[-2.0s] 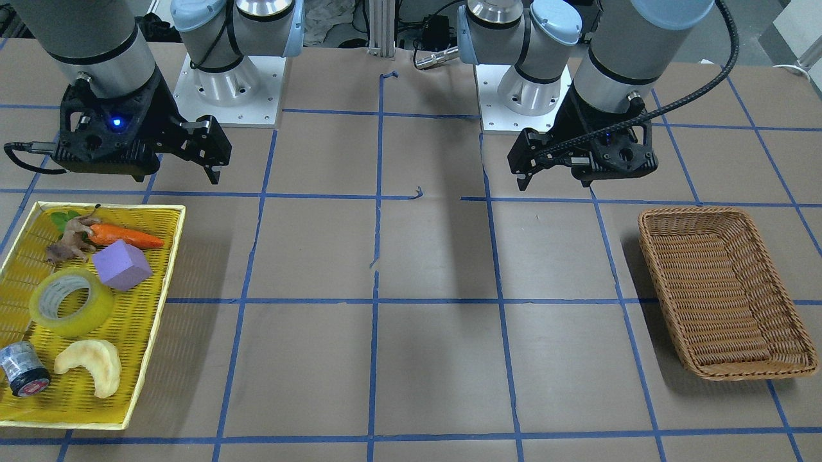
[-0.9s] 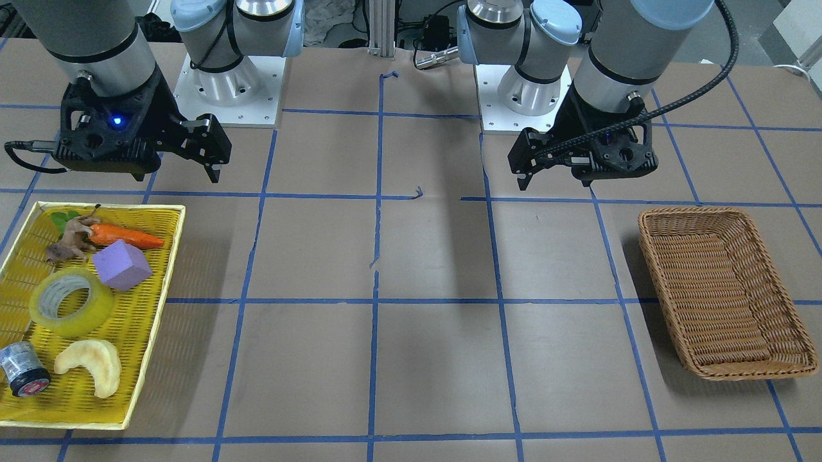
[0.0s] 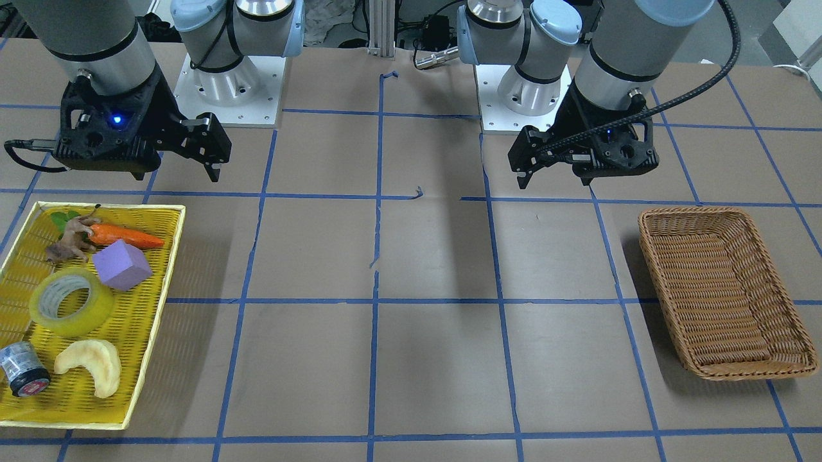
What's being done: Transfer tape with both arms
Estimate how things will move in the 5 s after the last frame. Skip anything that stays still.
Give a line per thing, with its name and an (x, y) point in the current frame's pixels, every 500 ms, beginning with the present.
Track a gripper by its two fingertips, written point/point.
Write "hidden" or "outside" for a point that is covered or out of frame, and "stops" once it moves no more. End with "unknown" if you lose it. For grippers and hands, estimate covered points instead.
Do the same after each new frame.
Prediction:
yellow tape roll: (71, 302) (71, 302) (71, 302) (71, 302) (71, 302) (71, 302) (71, 302) (71, 302) (67, 295) (67, 306) (106, 325)
robot's right gripper: (215, 176)/(147, 174) (215, 176)/(148, 175) (213, 180)/(146, 179) (208, 191)/(141, 193) (140, 223)/(72, 230) (74, 271)/(9, 287) (58, 300)/(2, 323) (67, 301)/(30, 318) (58, 304)/(46, 309) (21, 314)/(7, 319) (95, 338)/(79, 343)

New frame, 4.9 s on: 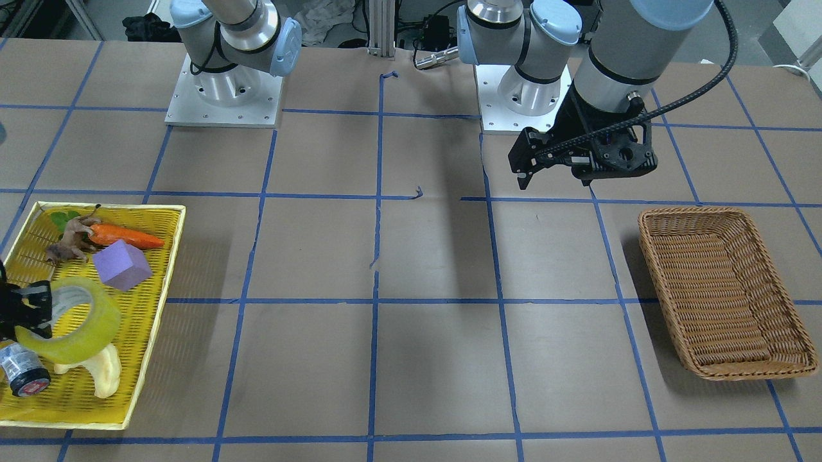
yellow tape roll: (69, 320) (198, 338) (327, 357) (374, 361) (384, 359) stops
robot's left gripper: (580, 182)/(523, 186) (580, 182)/(523, 186) (581, 182)/(524, 186) (581, 182)/(524, 186) (579, 182)/(522, 186) (580, 183)/(523, 187) (589, 205)/(532, 209) (562, 283)/(507, 289) (492, 344)/(440, 348) (450, 367)/(401, 369) (433, 362)/(386, 363)
robot's right gripper: (53, 332)/(38, 338) (211, 346)/(197, 350) (317, 365)/(305, 368) (363, 361)/(352, 364) (374, 360)/(343, 367) (368, 340)/(312, 352) (294, 277)/(226, 283) (265, 213)/(193, 216) (250, 195)/(178, 197) (249, 187)/(177, 188) (251, 183)/(179, 184)

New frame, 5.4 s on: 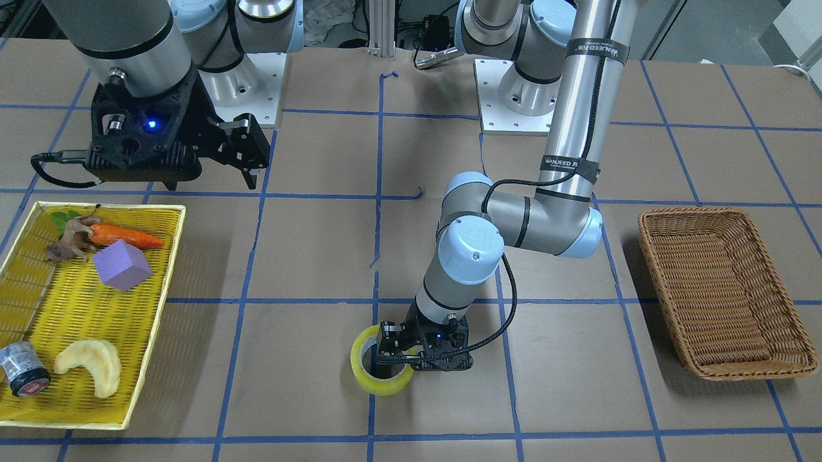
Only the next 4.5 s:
yellow tape roll: (384, 359) (404, 352) (463, 338) (617, 309) (725, 286) (719, 282) stops
robot's left gripper: (431, 359)/(388, 359) (417, 354)/(405, 354) (499, 349)/(487, 349) (695, 324)/(682, 324) (761, 283)/(751, 283) (754, 278)/(744, 278) (779, 269)/(747, 271) (788, 218)/(740, 229) (651, 199)/(586, 197) (595, 192)/(531, 188)

